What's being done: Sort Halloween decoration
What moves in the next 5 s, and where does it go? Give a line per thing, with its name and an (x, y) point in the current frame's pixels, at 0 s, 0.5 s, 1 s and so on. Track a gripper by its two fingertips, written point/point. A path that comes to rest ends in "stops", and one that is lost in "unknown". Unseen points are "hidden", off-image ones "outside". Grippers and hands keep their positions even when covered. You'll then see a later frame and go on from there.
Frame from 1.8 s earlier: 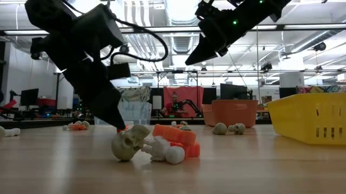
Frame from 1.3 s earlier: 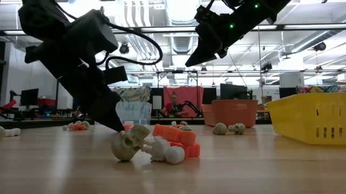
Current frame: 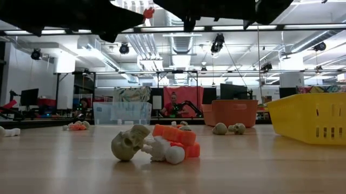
orange plastic bone piece: (148, 13) (147, 15) (146, 16) (146, 16) (170, 49) (212, 86) hidden hidden hidden hidden hidden
robot's left gripper: (142, 19)/(142, 19) (142, 22)/(142, 22) (142, 20)/(142, 20) (142, 21)/(142, 20) (142, 32)/(142, 29) (143, 39)/(144, 35) (145, 44)/(146, 41) (148, 41)/(150, 37) (154, 61)/(158, 58) (172, 101)/(177, 103) (171, 109)/(177, 110)
robot's right gripper: outside (150, 5)/(151, 15) (145, 8)/(146, 17) (144, 12)/(144, 13) (158, 37)/(158, 38) (227, 95)/(227, 95) (225, 96)/(228, 95) (220, 89)/(226, 89) (213, 59)/(217, 60) (211, 53)/(214, 55) (213, 57)/(217, 59)

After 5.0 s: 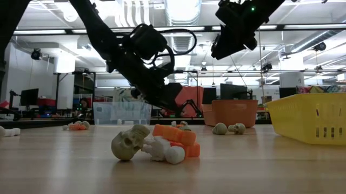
white plastic bone: (174, 124) (174, 124) hidden hidden hidden (147, 84) (120, 93) (114, 98) (116, 111) (118, 123) (118, 123)
robot's left gripper: (171, 109)/(177, 110) (172, 115)/(178, 116) (172, 122)/(178, 124) (172, 124)/(172, 124) (170, 109)/(170, 109) (147, 78)/(147, 78) (115, 89)/(115, 89) (111, 93)/(112, 93) (112, 91)/(113, 92) (114, 78)/(114, 76) (89, 88)/(88, 87)

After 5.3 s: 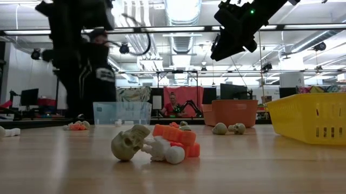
orange plastic bone piece: (77, 127) (77, 127) (77, 127) (77, 127) (77, 127) (83, 123) (91, 118) (107, 98) (135, 54) (158, 19) (157, 19)
robot's left gripper: (78, 101)/(77, 102) (78, 114)/(77, 115) (81, 113)/(79, 117) (79, 116)/(77, 120) (75, 122)/(74, 127) (75, 127)/(75, 128) (75, 127)/(75, 127) (115, 98)/(115, 98) (153, 39)/(153, 39) (156, 22)/(156, 22) (156, 22)/(156, 22)
robot's right gripper: (212, 58)/(215, 60) (210, 56)/(213, 58) (210, 56)/(213, 58) (212, 61)/(215, 62) (212, 61)/(215, 62) (211, 60)/(215, 62) (210, 58)/(213, 60) (209, 58)/(212, 59) (187, 21)/(187, 25) (162, 13)/(163, 17) (154, 16)/(154, 17)

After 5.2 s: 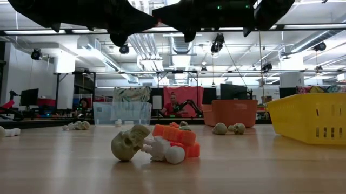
orange plastic bone piece: (157, 19) (169, 43) (231, 92) hidden hidden hidden hidden hidden hidden hidden hidden
orange plastic bone piece: (175, 126) (175, 126) (175, 126) (175, 126) (175, 126) (175, 126) (175, 126) (176, 127) (178, 103) (174, 70) (177, 43)
robot's left gripper: (156, 22)/(156, 22) (155, 34)/(155, 26) (155, 43)/(155, 34) (154, 45)/(155, 36) (155, 45)/(155, 38) (164, 79)/(165, 77) (176, 114)/(180, 117) (173, 124)/(176, 126) (178, 116)/(178, 116) (169, 68)/(169, 68) (174, 43)/(174, 43)
robot's right gripper: (154, 15)/(154, 16) (168, 43)/(169, 43) (226, 91)/(229, 90) (221, 91)/(226, 90) (205, 70)/(211, 71) (208, 60)/(212, 62) (210, 58)/(212, 60) (209, 58)/(212, 60) (199, 59)/(202, 61) (188, 56)/(190, 58) (181, 46)/(183, 49)

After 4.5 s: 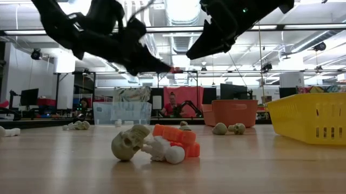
orange plastic bone piece: (174, 70) (177, 43) (177, 44) (176, 48) (171, 98) hidden hidden hidden (153, 115) (163, 82) (173, 54)
robot's left gripper: (169, 68)/(169, 68) (174, 43)/(174, 43) (174, 44)/(174, 44) (174, 47)/(174, 45) (167, 71)/(167, 67) (148, 100)/(147, 99) (137, 130)/(138, 132) (138, 133)/(140, 135) (142, 126)/(142, 126) (163, 68)/(163, 67) (166, 59)/(167, 59)
robot's right gripper: (188, 56)/(190, 58) (181, 46)/(183, 49) (181, 46)/(182, 47) (181, 45)/(181, 46) (197, 67)/(197, 67) (206, 79)/(206, 79) (205, 80)/(205, 80) (204, 79)/(204, 79) (197, 78)/(197, 78) (178, 49)/(178, 50) (178, 45)/(177, 50)

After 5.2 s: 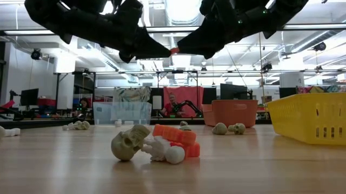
orange plastic bone piece: (174, 51) (177, 48) (177, 47) (194, 66) (211, 85) hidden hidden hidden hidden hidden hidden
robot's left gripper: (169, 54)/(169, 54) (172, 52)/(172, 52) (173, 50)/(173, 49) (173, 49)/(173, 49) (168, 63)/(171, 59) (165, 70)/(169, 65) (152, 89)/(157, 85) (101, 102)/(107, 101) (27, 109)/(34, 114) (2, 130)/(12, 136) (8, 133)/(13, 136)
robot's right gripper: (178, 45)/(177, 50) (176, 44)/(176, 48) (176, 44)/(176, 46) (176, 45)/(176, 45) (191, 71)/(191, 71) (222, 102)/(223, 102) (219, 99)/(221, 99) (218, 98)/(221, 98) (216, 97)/(219, 97) (216, 96)/(218, 97) (213, 94)/(216, 95)

